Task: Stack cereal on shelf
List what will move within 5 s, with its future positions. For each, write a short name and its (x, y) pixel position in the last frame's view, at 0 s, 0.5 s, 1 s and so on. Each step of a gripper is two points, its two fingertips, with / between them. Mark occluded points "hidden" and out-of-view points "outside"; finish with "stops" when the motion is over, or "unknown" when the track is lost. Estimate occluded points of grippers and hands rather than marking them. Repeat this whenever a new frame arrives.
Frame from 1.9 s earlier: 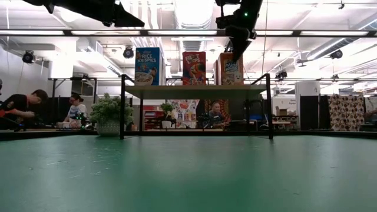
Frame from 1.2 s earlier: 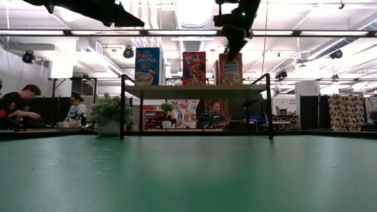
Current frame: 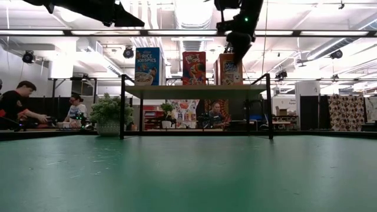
robot's right gripper: (234, 67)/(234, 67) (236, 71)/(236, 71) (236, 71)/(236, 71) (234, 71)/(234, 71) (233, 69)/(233, 69) (227, 53)/(227, 53) (272, 31)/(272, 31) (359, 18)/(359, 18) outside outside outside

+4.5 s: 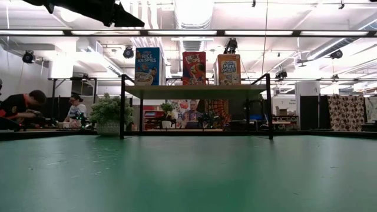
orange Mini-Wheats cereal box: hidden hidden hidden hidden hidden hidden (315, 48) (245, 27) (232, 35) (227, 40) (234, 53)
robot's right gripper: outside outside outside outside outside outside (311, 20)/(323, 31) (245, 5)/(252, 16) (236, 17)/(240, 23) (230, 28)/(229, 31) (235, 42)/(234, 43)

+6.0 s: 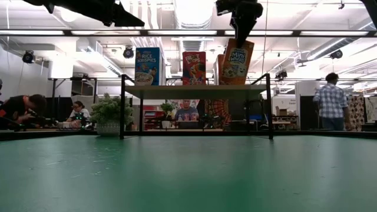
robot's right gripper: (238, 50)/(236, 50) (236, 50)/(235, 50) (236, 50)/(234, 51) (234, 46)/(233, 47) (230, 26)/(231, 32) (240, 35)/(240, 35) (242, 50)/(242, 50) (247, 66)/(247, 66) (247, 66)/(247, 66) (247, 68)/(247, 68) (251, 69)/(251, 69)

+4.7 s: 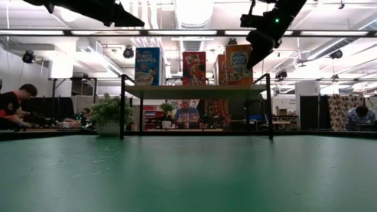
robot's left gripper: (144, 24)/(144, 24) (144, 25)/(144, 25) (144, 25)/(144, 25) (144, 24)/(144, 24) (144, 25)/(144, 25) (144, 24)/(144, 24) (144, 24)/(144, 24) (144, 25)/(144, 25) (144, 25)/(144, 25) (144, 25)/(144, 25) (146, 11)/(146, 11)
robot's right gripper: (247, 69)/(247, 69) (257, 69)/(257, 69) (256, 65)/(256, 65) (248, 61)/(248, 60) (246, 58)/(246, 58) (246, 58)/(246, 58) (245, 58)/(246, 58) (245, 58)/(245, 58) (244, 58)/(244, 57) (246, 48)/(246, 48) (237, 27)/(237, 27)

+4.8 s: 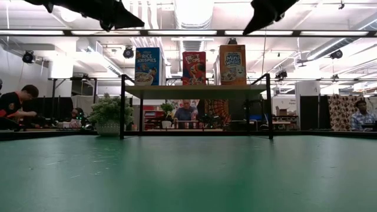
robot's left gripper: (144, 25)/(144, 25) (144, 4)/(144, 4) (98, 16)/(98, 16) outside/(4, 3) outside outside outside outside outside outside outside
robot's right gripper: (243, 35)/(243, 35) (233, 15)/(233, 15) (232, 13)/(232, 12) (233, 17)/(233, 17) (233, 18)/(233, 18) (233, 18)/(233, 18) (233, 19)/(233, 19) (234, 20)/(234, 20) stops

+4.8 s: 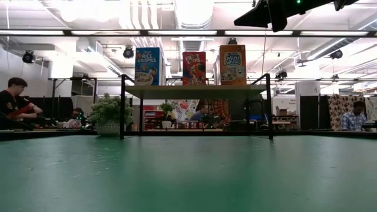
red Froot Loops cereal box: hidden hidden hidden (112, 31) (148, 16) (175, 14) (180, 31) (180, 51) (184, 60) (185, 62) (190, 64)
robot's left gripper: outside outside outside (94, 24)/(94, 10) outside outside (180, 9)/(177, 9) (180, 34)/(178, 34) (184, 45)/(182, 45) (185, 45)/(184, 46) (188, 44)/(186, 45)
robot's right gripper: (234, 22)/(234, 22) (234, 22)/(234, 22) (234, 23)/(234, 23) (236, 26)/(236, 26) (243, 28)/(243, 28) stops

